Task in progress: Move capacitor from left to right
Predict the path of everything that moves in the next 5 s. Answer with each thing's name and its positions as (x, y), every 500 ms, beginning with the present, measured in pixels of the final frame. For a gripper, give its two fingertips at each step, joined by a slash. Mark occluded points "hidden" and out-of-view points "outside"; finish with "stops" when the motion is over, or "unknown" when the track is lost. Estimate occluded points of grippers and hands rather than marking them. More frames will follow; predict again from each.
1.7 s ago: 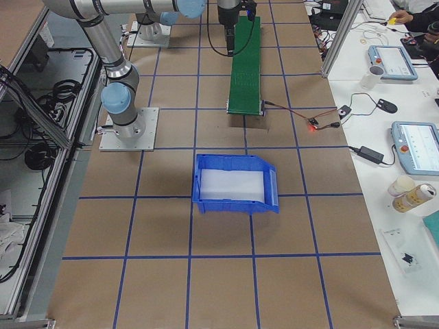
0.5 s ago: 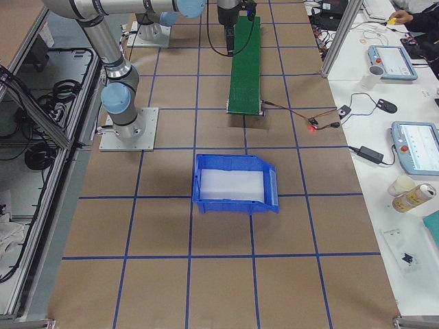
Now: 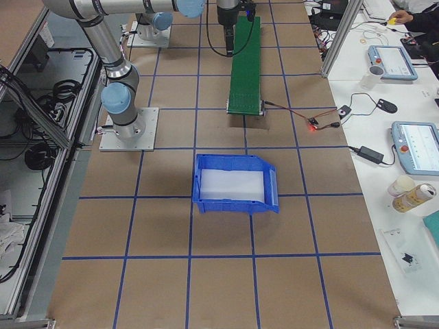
small dark cylindrical capacitor: hidden hidden hidden hidden hidden hidden hidden hidden (249, 33) (249, 36) (248, 42)
robot's left gripper: outside outside (255, 8)/(254, 11) (253, 14)/(252, 17) (252, 20)/(252, 22) (254, 23)/(254, 27) (254, 17)/(255, 23) (243, 4)/(244, 12) outside outside outside
robot's right gripper: (229, 44)/(230, 57) (227, 46)/(229, 59) (227, 46)/(228, 59) (227, 46)/(228, 59) (228, 46)/(229, 58) (235, 46)/(236, 59) (250, 63)/(252, 75) (254, 70)/(256, 84) (253, 78)/(255, 94) (252, 82)/(254, 99) (248, 83)/(250, 100)

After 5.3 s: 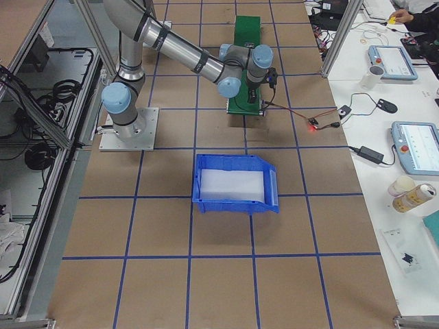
small dark cylindrical capacitor: (248, 45) hidden hidden hidden hidden hidden hidden hidden (247, 91) (248, 109) (249, 138)
robot's right gripper: (248, 85)/(249, 101) (250, 86)/(251, 102) (250, 83)/(251, 99) (250, 83)/(251, 99) (251, 80)/(250, 96) (249, 74)/(248, 90) (248, 73)/(247, 89) (247, 76)/(247, 91) (246, 84)/(246, 94) (255, 93)/(256, 99) (251, 121)/(254, 127)

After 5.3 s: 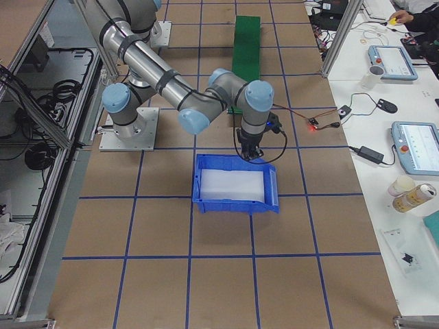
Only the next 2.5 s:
small dark cylindrical capacitor: (250, 156) (244, 186) stops
robot's right gripper: (245, 153)/(249, 159) (238, 182)/(243, 188) (233, 169)/(244, 183) (234, 117)/(246, 134) (232, 66)/(240, 81) (224, 38)/(229, 51)

